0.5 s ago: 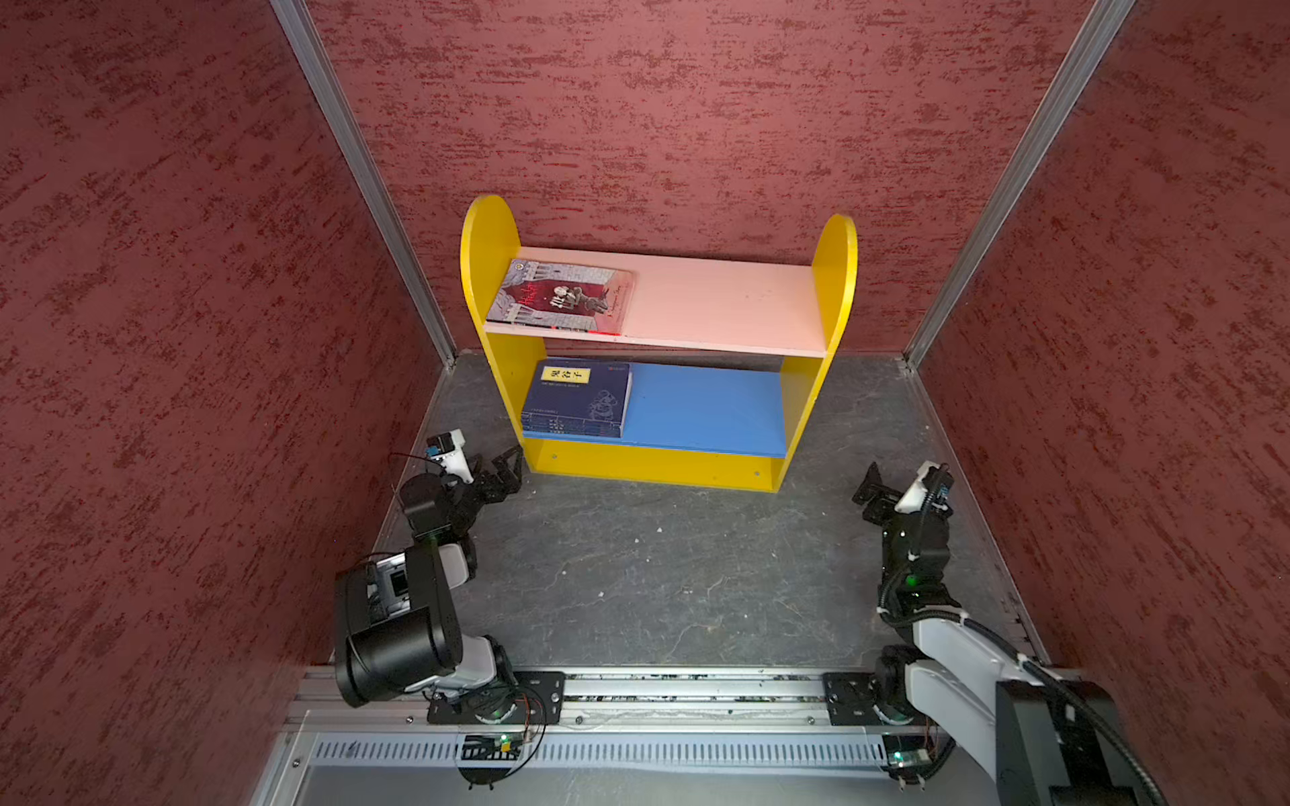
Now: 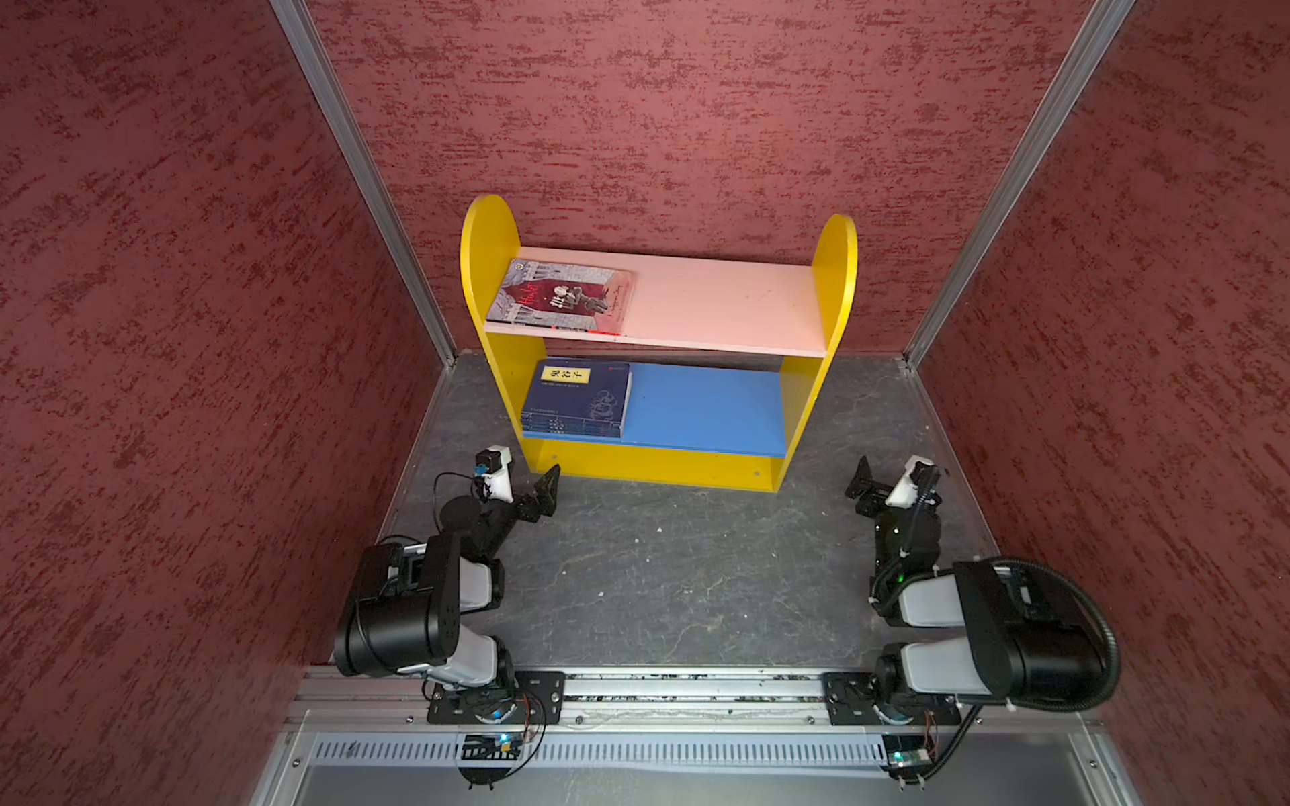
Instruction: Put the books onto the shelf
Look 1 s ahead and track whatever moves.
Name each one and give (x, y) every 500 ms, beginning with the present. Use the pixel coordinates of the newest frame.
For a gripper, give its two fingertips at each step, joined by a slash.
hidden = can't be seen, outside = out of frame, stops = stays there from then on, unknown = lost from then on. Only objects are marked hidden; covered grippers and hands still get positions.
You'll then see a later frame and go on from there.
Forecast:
robot's right gripper: (864, 459)/(913, 474) (864, 454)/(911, 468) (849, 444)/(895, 454)

